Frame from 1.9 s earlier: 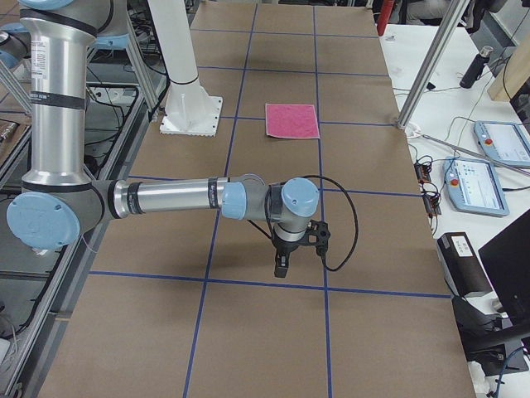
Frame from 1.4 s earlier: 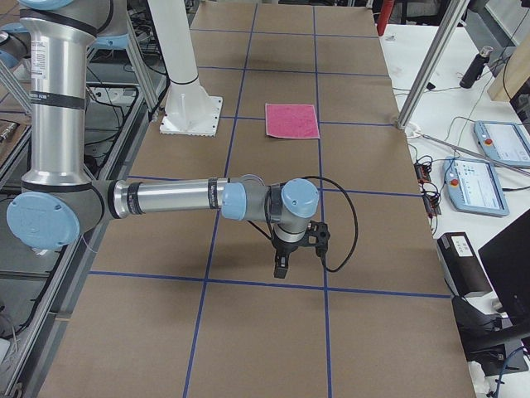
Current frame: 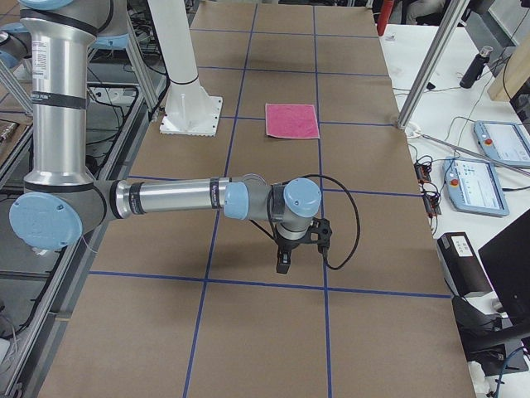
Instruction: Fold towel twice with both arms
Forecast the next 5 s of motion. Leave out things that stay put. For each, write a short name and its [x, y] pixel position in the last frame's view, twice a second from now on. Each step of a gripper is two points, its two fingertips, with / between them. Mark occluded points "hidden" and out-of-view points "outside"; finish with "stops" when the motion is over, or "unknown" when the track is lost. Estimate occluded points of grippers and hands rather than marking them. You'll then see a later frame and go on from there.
robot's left gripper: outside/[299, 0] outside/[299, 0] outside/[300, 1] outside/[300, 2] outside/[301, 4] [301, 13]/[304, 16] [302, 29]/[306, 33] [293, 47]/[300, 50] [291, 51]/[299, 54] stops
robot's right gripper: [283, 238]/[282, 266] [287, 227]/[289, 253] [290, 202]/[290, 226] [291, 169]/[287, 189] [283, 144]/[276, 161] [275, 126]/[265, 141] [272, 123]/[261, 136] [272, 127]/[262, 138] [271, 131]/[264, 138] stops

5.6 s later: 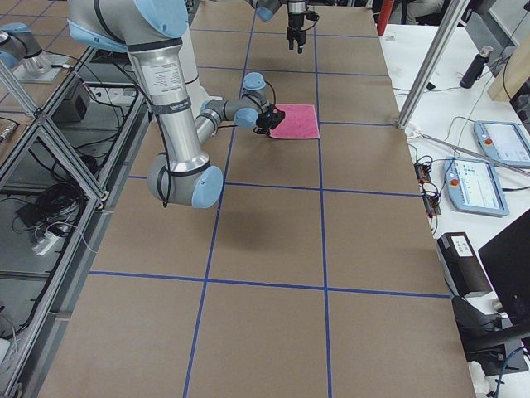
robot's left gripper: [291, 51]/[299, 55] [290, 57]/[299, 60] [276, 75]/[285, 78] [264, 86]/[272, 91] [257, 94]/[264, 100] [258, 98]/[264, 103] [259, 101]/[265, 106] [261, 103]/[265, 107] stops

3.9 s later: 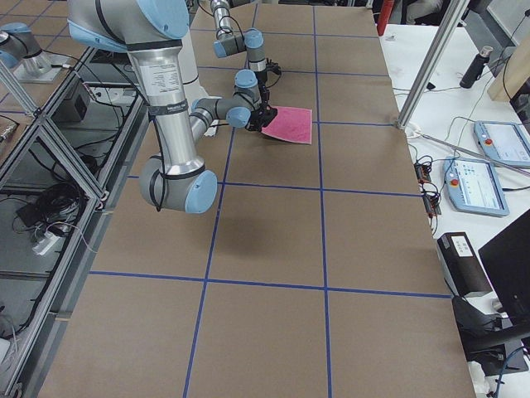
robot's left gripper: [261, 104]/[265, 108] [263, 105]/[265, 108] [263, 105]/[266, 107] [264, 106]/[265, 107] [265, 106]/[265, 106] [264, 104]/[264, 104] [262, 102]/[262, 102] [260, 100]/[260, 100] [257, 100]/[257, 100] [269, 95]/[269, 95] [283, 98]/[283, 98]
robot's right gripper: [260, 131]/[260, 131] [260, 130]/[260, 130] [260, 130]/[260, 130] [260, 130]/[260, 130] [260, 130]/[260, 130] [260, 130]/[260, 130] [257, 126]/[257, 126] [255, 126]/[254, 126] [252, 125]/[252, 125] [266, 124]/[266, 124] [279, 127]/[279, 127]

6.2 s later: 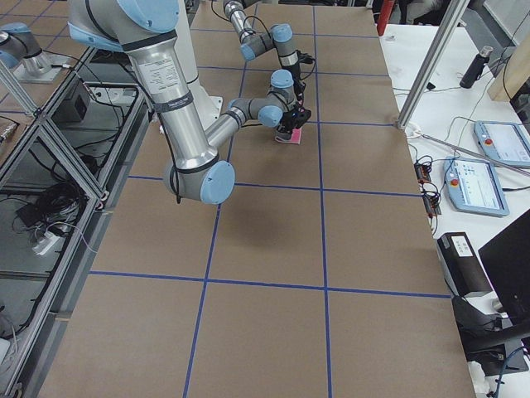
robot's left gripper: [300, 101]/[300, 101] [301, 104]/[301, 104] [301, 105]/[301, 105] [299, 103]/[305, 105] [297, 99]/[308, 102] stops
robot's right gripper: [291, 133]/[290, 133] [291, 133]/[291, 133] [293, 134]/[293, 134] [295, 132]/[291, 136] [299, 122]/[287, 134] [297, 124]/[281, 134] [290, 131]/[278, 136] [284, 134]/[275, 137] [281, 134]/[272, 137] [278, 136]/[271, 138] [273, 137]/[273, 137]

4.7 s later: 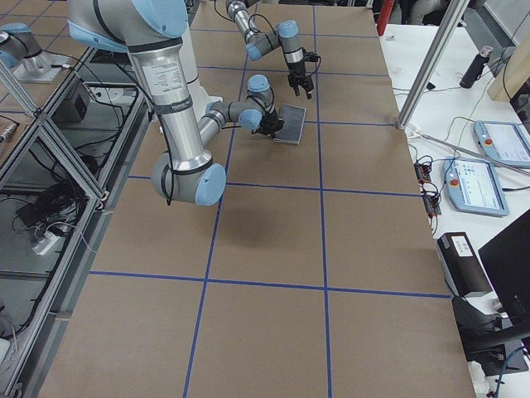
pink and grey towel: [290, 124] [290, 124] [289, 124] [281, 124] [271, 124] [270, 124] [269, 124] [269, 124] [269, 124] [276, 122] [288, 120]
robot's left gripper: [298, 97]/[309, 99] [298, 97]/[309, 99] [298, 96]/[309, 99] [298, 95]/[309, 98] [292, 94]/[302, 97] [280, 103]/[288, 106] [278, 107]/[284, 110] [280, 109]/[282, 110] [282, 109]/[283, 109] [294, 105]/[294, 105] [310, 110]/[311, 110]
robot's right gripper: [275, 137]/[272, 137] [273, 135]/[273, 135] [273, 132]/[273, 132] [256, 126]/[256, 126] [246, 119]/[246, 119] [262, 113]/[253, 117] [271, 113]/[254, 120] [271, 114]/[254, 121] [271, 114]/[253, 122] [273, 113]/[256, 121] [276, 115]/[258, 123]

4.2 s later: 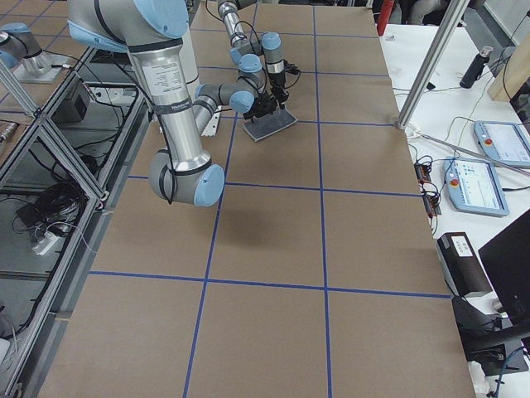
pink and grey towel: [269, 124] [281, 122] [292, 120] [295, 120] stops
robot's left gripper: [285, 108]/[285, 108] [301, 106]/[301, 106] [315, 110]/[315, 110] [322, 110]/[324, 110] [318, 105]/[328, 104] [305, 94]/[314, 94] [284, 99]/[292, 100] [275, 107]/[280, 109] [273, 109]/[278, 111] stops
robot's right gripper: [271, 113]/[254, 121] [274, 114]/[257, 122] [276, 116]/[258, 123] [276, 118]/[258, 125] [278, 118]/[260, 126] [284, 117]/[267, 126] [291, 120]/[274, 130] stops

